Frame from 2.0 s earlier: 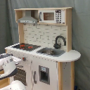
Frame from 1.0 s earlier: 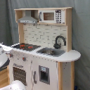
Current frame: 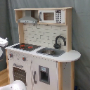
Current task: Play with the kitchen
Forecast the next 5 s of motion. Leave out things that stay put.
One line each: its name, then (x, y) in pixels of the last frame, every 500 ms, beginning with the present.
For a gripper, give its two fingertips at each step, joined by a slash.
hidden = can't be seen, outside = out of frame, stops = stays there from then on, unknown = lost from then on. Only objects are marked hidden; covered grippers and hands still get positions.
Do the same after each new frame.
gripper: outside/(6, 38) outside/(5, 34) outside/(4, 30) outside/(5, 27) (1, 19)/(6, 26) (4, 18)/(7, 25) (6, 18)/(9, 26) (9, 19)/(10, 28) (11, 22)/(10, 30) (16, 25)/(13, 33) (22, 28)/(18, 35)

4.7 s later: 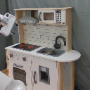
gripper: (18, 26)/(15, 33) (24, 29)/(20, 36) (28, 32)/(23, 37) (31, 35)/(26, 40) (35, 37)/(29, 42) (40, 42)/(34, 46) (47, 46)/(40, 50) (48, 47)/(41, 51) (49, 48)/(42, 52) (48, 49)/(42, 53) (49, 51)/(42, 54)

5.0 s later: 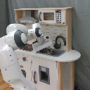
small silver metal pot: (48, 53) (48, 53) (49, 51) (50, 49) (49, 46) (41, 40) (34, 38) (29, 37) (26, 37) (24, 37) (24, 38)
gripper: (49, 51)/(42, 54) (47, 53)/(43, 54) (44, 54)/(44, 54) (45, 51)/(45, 51) (43, 47)/(43, 47) (35, 42)/(35, 42) (28, 39)/(28, 39) (24, 39)/(24, 39) (21, 39)/(21, 39) (20, 39)/(20, 39) (19, 40)/(19, 40)

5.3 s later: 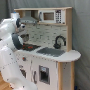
small silver metal pot: (24, 38) (23, 41) (23, 43) (22, 43) stops
gripper: (19, 40)/(19, 40) (19, 42)/(19, 42) (19, 44)/(19, 44) (18, 44)/(18, 44) (18, 45)/(18, 45) (21, 42)/(15, 45) (20, 38)/(14, 40) (19, 33)/(14, 36) (20, 29)/(15, 33) (21, 25)/(16, 30) (21, 22)/(17, 28)

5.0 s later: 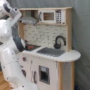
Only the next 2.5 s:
gripper: (21, 22)/(17, 28) (21, 20)/(17, 25) (21, 17)/(18, 23) (19, 15)/(17, 21) (17, 13)/(17, 19) (16, 12)/(17, 18)

